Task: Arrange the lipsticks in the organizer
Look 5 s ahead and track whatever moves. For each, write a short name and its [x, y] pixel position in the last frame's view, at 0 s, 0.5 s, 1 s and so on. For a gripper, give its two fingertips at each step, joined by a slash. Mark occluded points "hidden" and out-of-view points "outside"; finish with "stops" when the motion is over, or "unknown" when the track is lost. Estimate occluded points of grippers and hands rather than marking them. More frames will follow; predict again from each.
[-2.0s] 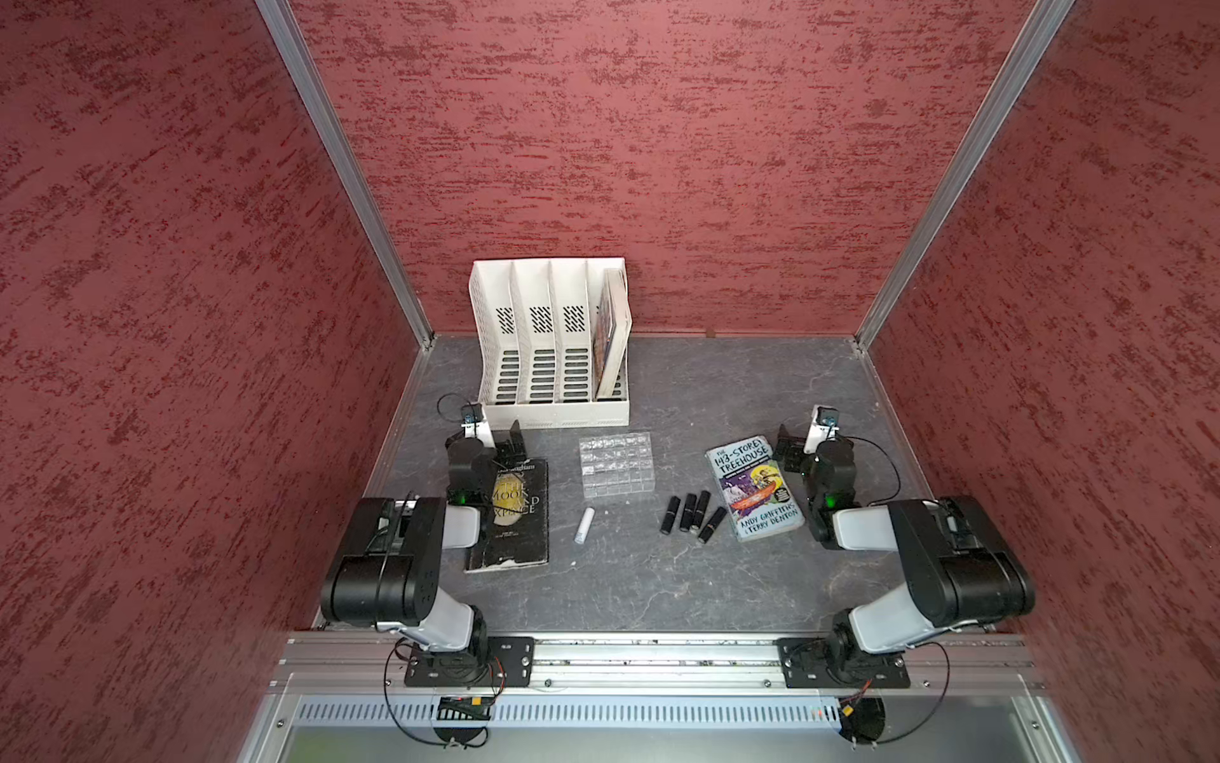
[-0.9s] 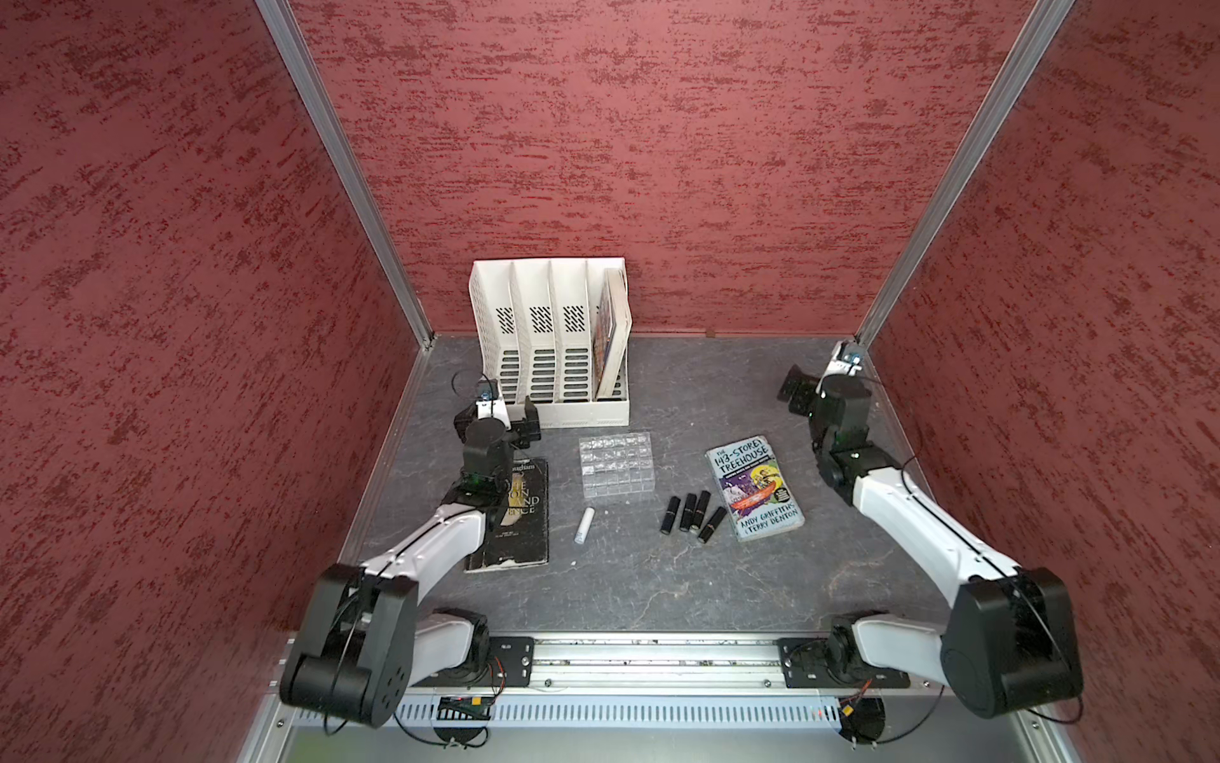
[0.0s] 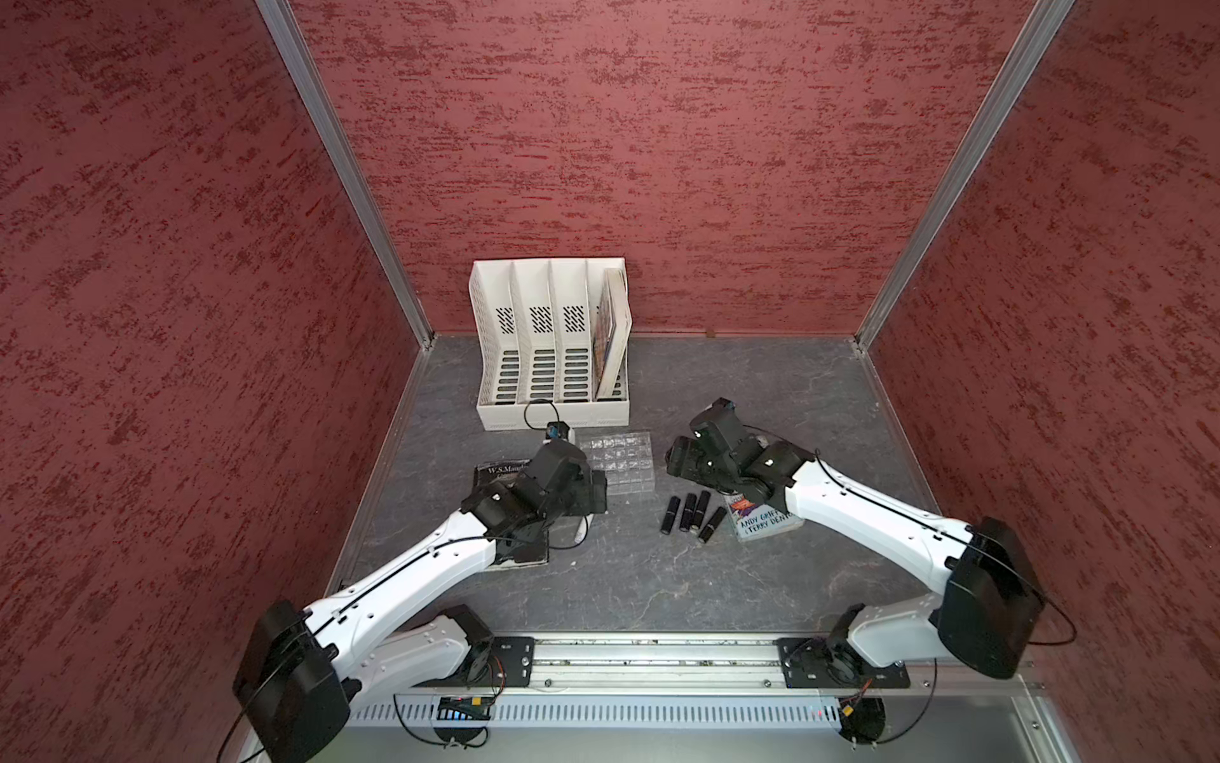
white lipstick: [583, 525] [583, 525] hidden hidden hidden [627, 469] [631, 467] [634, 469] hidden hidden hidden
robot's left gripper: [557, 483]/[604, 482] [561, 524]/[590, 519] [572, 534]/[598, 531] [579, 536]/[593, 535] [588, 539]/[598, 539] [623, 477]/[632, 479] [635, 474]/[643, 477] [634, 475]/[643, 477] [560, 449]/[589, 444] [517, 459]/[543, 444] [523, 468]/[547, 453]
robot's right gripper: [668, 456]/[703, 468] [649, 450]/[682, 460] [644, 449]/[676, 459] [644, 448]/[675, 459] [644, 454]/[676, 463] [630, 463]/[650, 467] [629, 458]/[642, 461] [631, 459]/[639, 461] [621, 441]/[629, 441] [572, 430]/[580, 426] [574, 419]/[583, 415]

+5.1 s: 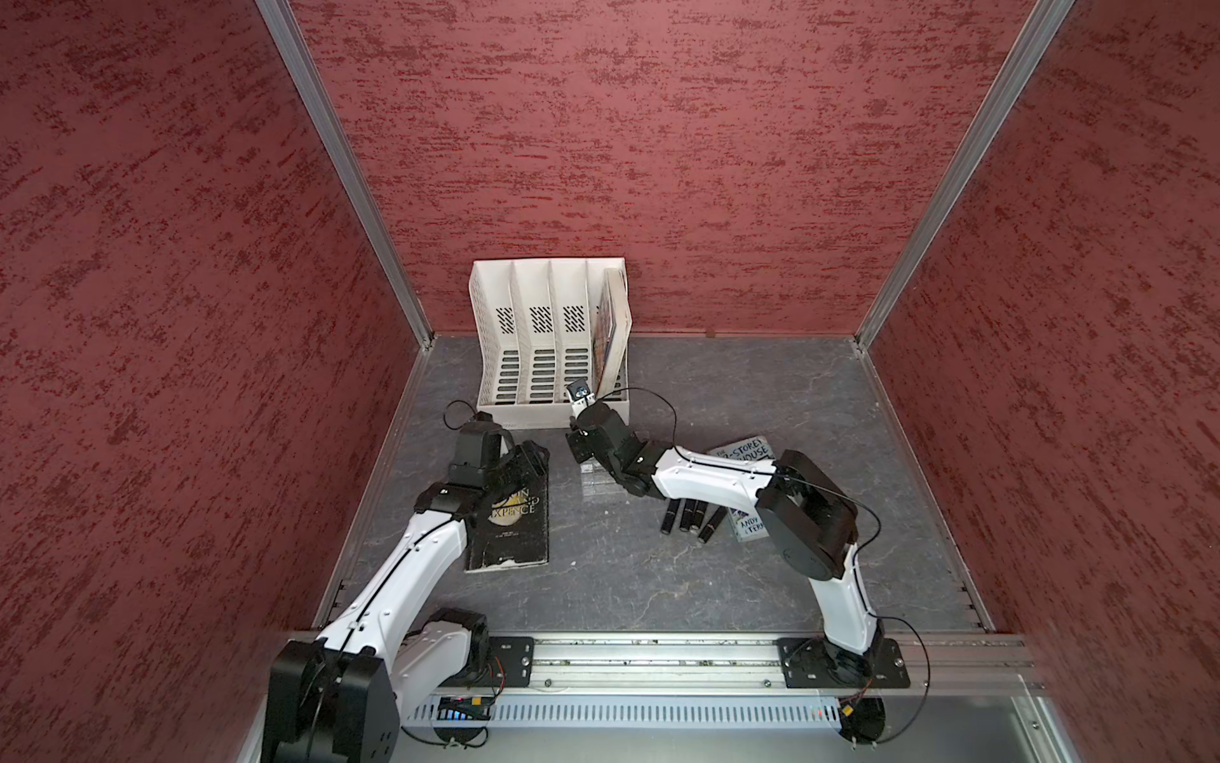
robot's left gripper: [523, 468]/[547, 453] [525, 469]/[549, 454] [528, 469]/[552, 455] [529, 469]/[553, 455] [529, 469]/[553, 455] [528, 470]/[553, 456] [527, 470]/[552, 456] [527, 470]/[552, 456] [539, 460]/[577, 451] [644, 500]/[675, 509] [657, 522]/[679, 530]
robot's right gripper: [575, 418]/[583, 414] [579, 423]/[587, 420] [583, 425]/[591, 422] [583, 426]/[591, 422] [583, 426]/[591, 423] [582, 426]/[590, 423] [580, 426]/[589, 422] [582, 437]/[590, 433] [587, 427]/[612, 419] [704, 476]/[715, 478] [715, 481]/[725, 484]

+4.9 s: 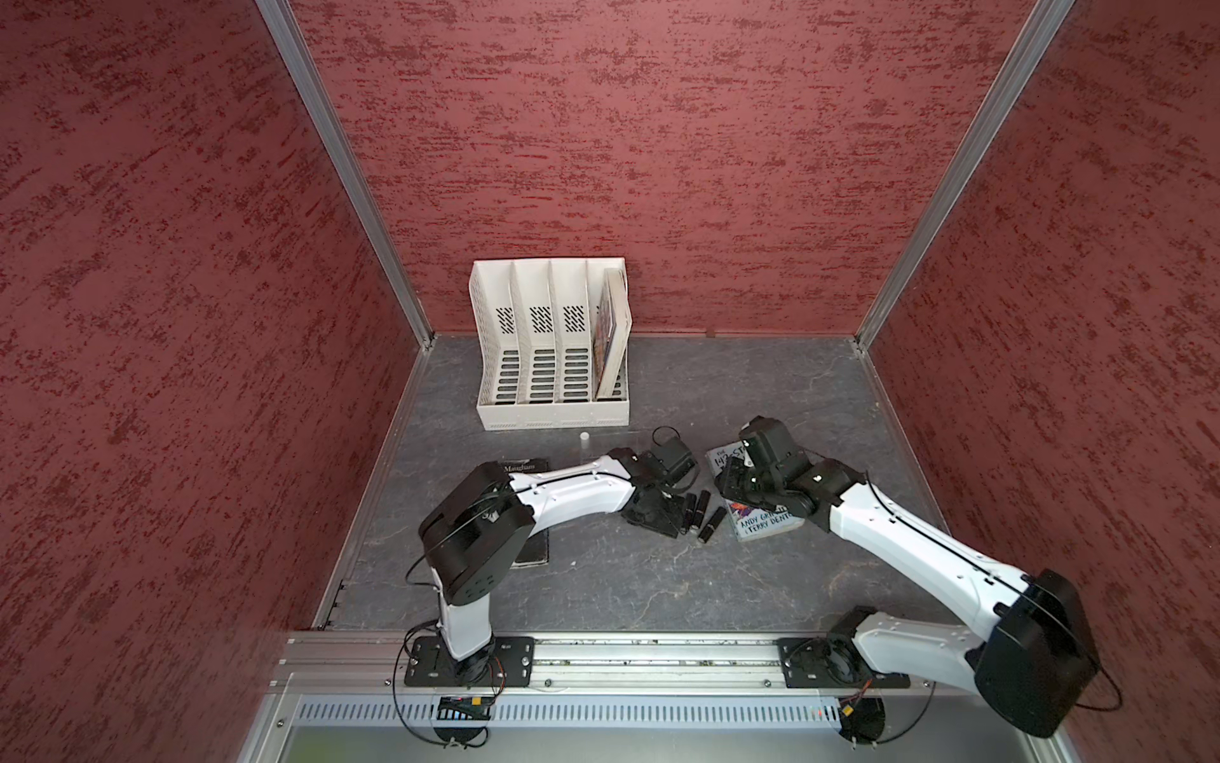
black lipstick: hidden hidden [667, 517] [661, 474] [659, 492] [649, 444] [652, 437] stops
robot's left gripper: [654, 521]/[678, 529] [656, 525]/[673, 532] [657, 525]/[666, 529] [660, 476]/[667, 481] [655, 470]/[661, 473] [631, 429]/[636, 425] [637, 426]/[640, 420] [634, 430]/[636, 423] [636, 430]/[639, 423] [639, 443]/[648, 422] [573, 451]/[596, 430]
robot's right gripper: [715, 481]/[726, 485] [715, 480]/[725, 483] [715, 479]/[725, 482] [680, 450]/[692, 453] [686, 480]/[699, 485] [677, 444]/[683, 456] [664, 433]/[668, 450] [659, 430]/[662, 444] [658, 430]/[659, 440] [658, 424]/[659, 433] [665, 427]/[672, 434]

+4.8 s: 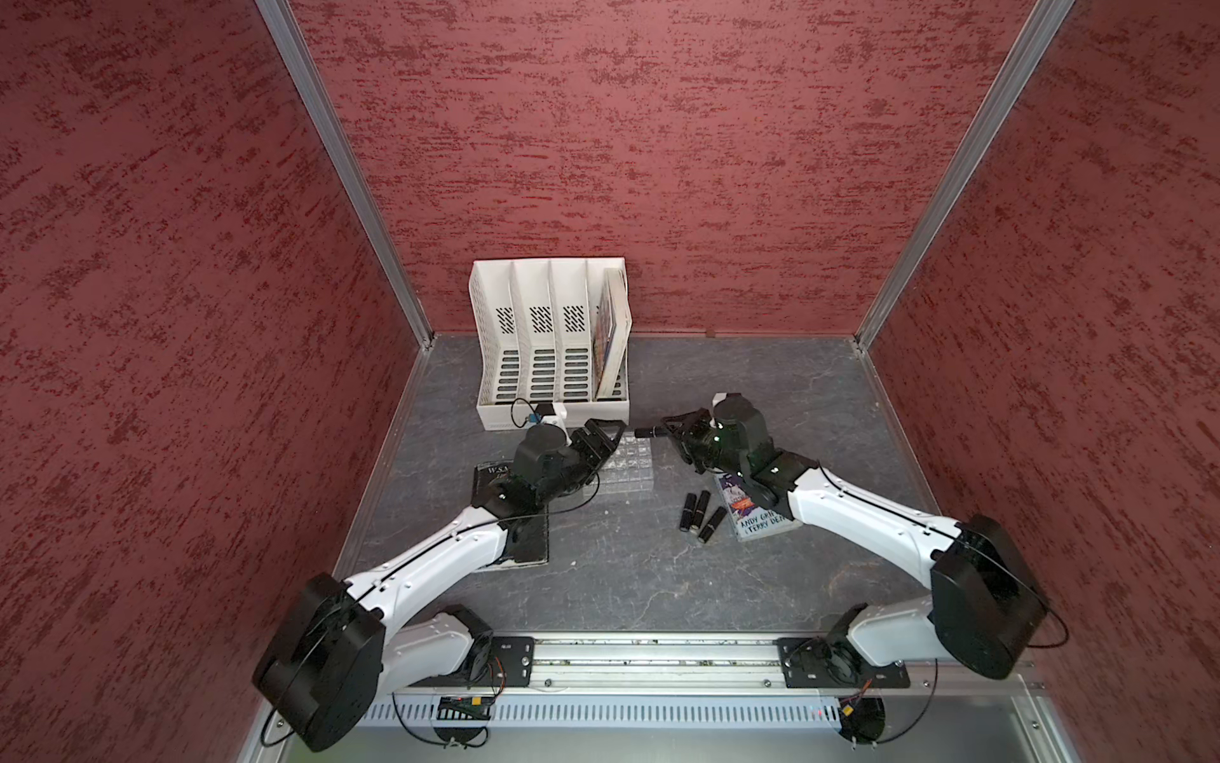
black lipstick: [652, 431] hidden hidden hidden hidden hidden hidden [599, 441] stops
robot's left gripper: [607, 447]/[624, 425] [548, 455]/[577, 437] [537, 466]/[565, 448] [535, 467]/[563, 448] [536, 467]/[563, 448] [542, 467]/[571, 453] [651, 490]/[679, 496] [680, 521]/[698, 529] [678, 512]/[691, 517] stops
robot's right gripper: [661, 422]/[665, 430] [640, 427]/[650, 430] [600, 431]/[610, 431] [597, 419]/[607, 418] [598, 424]/[608, 423] [599, 428]/[621, 426] [719, 464]/[729, 466] [727, 483]/[734, 486] stops

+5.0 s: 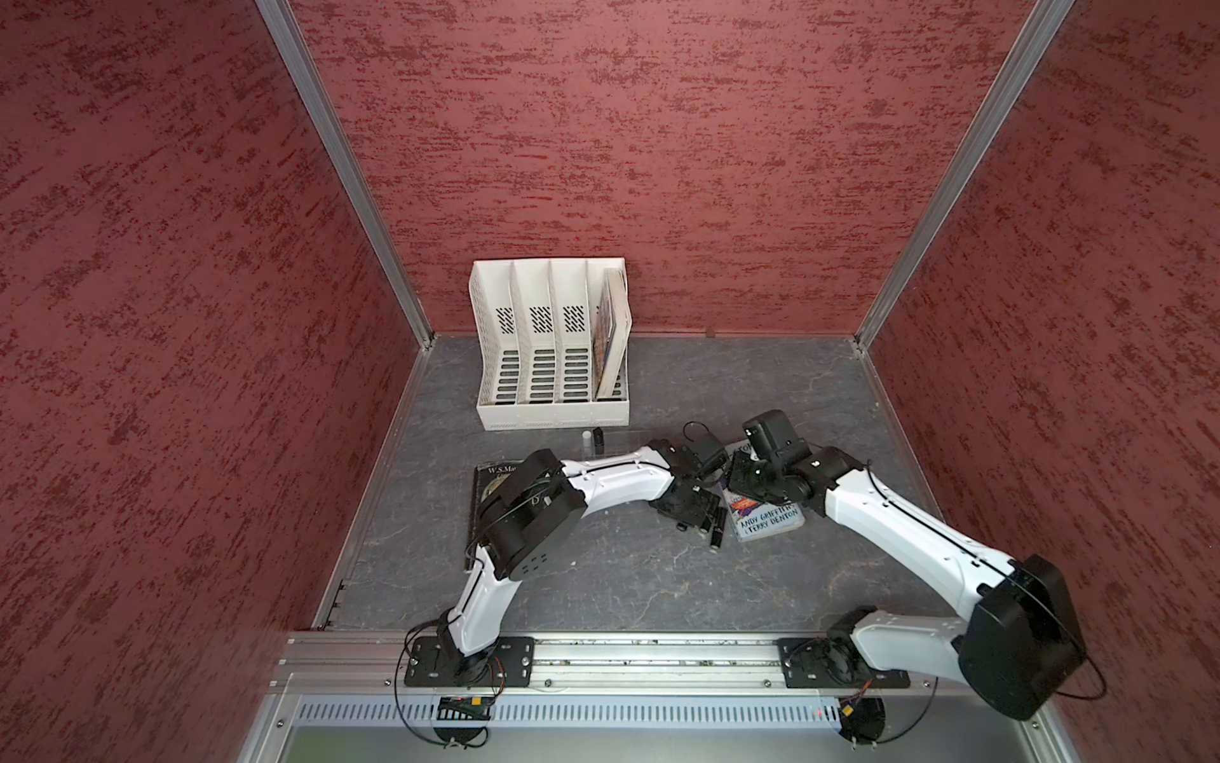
robot's left gripper: [681, 513]/[693, 518] [678, 515]/[691, 521] [676, 520]/[686, 526] [655, 479]/[663, 482] [678, 477]/[684, 481] [680, 480]/[686, 485] [679, 480]/[685, 484] [662, 471]/[685, 483] [525, 439]/[564, 424] [534, 438]/[571, 429] [540, 438]/[576, 431]
robot's right gripper: [728, 479]/[735, 482] [727, 482]/[734, 485] [729, 482]/[738, 486] [697, 479]/[709, 484] [679, 456]/[691, 461] [685, 459]/[701, 464] [681, 455]/[692, 460] [675, 450]/[683, 453] [622, 417]/[632, 416] [609, 413]/[619, 412] [608, 414]/[617, 413]

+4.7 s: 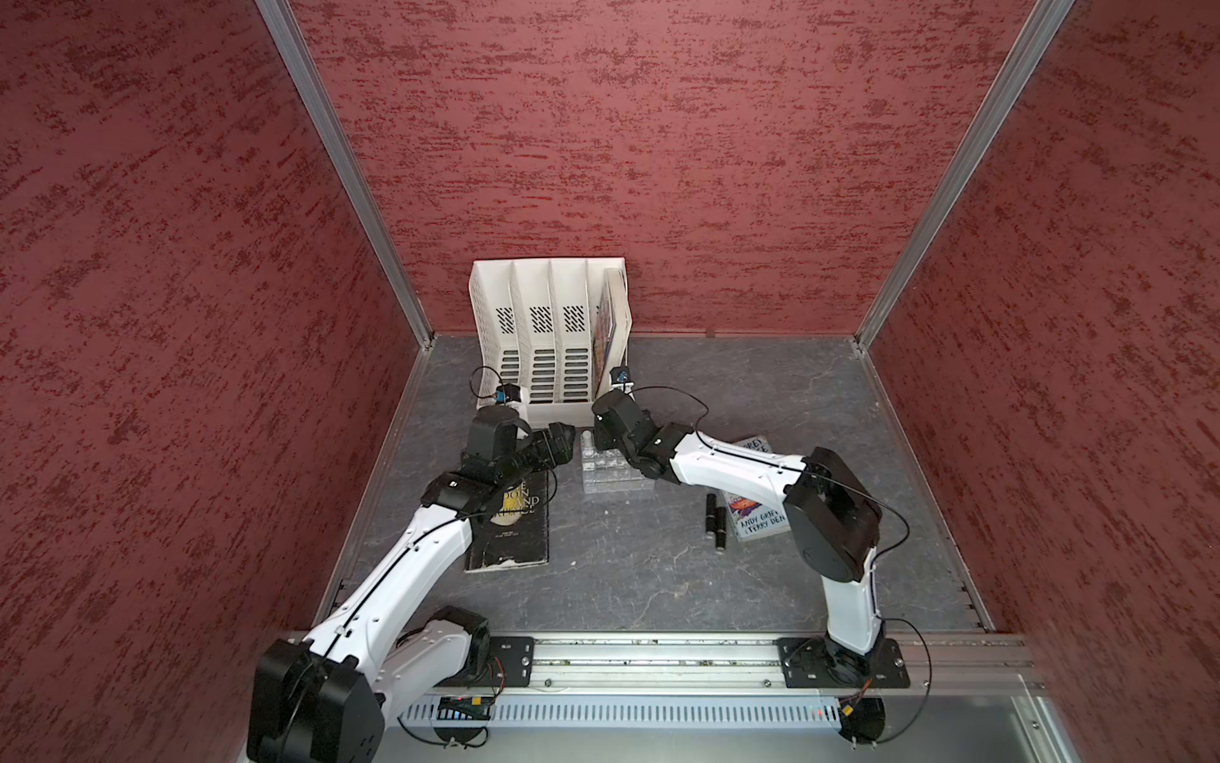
black lipstick: [711, 511] [711, 511] [711, 511] [711, 511] [711, 511] [711, 511] [709, 511] [698, 505] [641, 450] [627, 444] [624, 442]
robot's left gripper: [537, 439]/[574, 431] [542, 438]/[578, 431] [546, 439]/[582, 433] [576, 438]/[615, 443] [662, 498]/[695, 505] [630, 496]/[662, 494] [631, 497]/[663, 496] [623, 495]/[654, 492] [630, 478]/[653, 480] [629, 469]/[642, 469] [635, 470]/[643, 471]
robot's right gripper: [608, 414]/[617, 413] [608, 415]/[618, 414] [606, 419]/[620, 417] [663, 423]/[680, 424] [728, 502]/[740, 503] [708, 507]/[722, 507] [701, 502]/[715, 502] [694, 497]/[703, 497] [633, 432]/[639, 434] [620, 428]/[625, 430] [618, 426]/[622, 428]

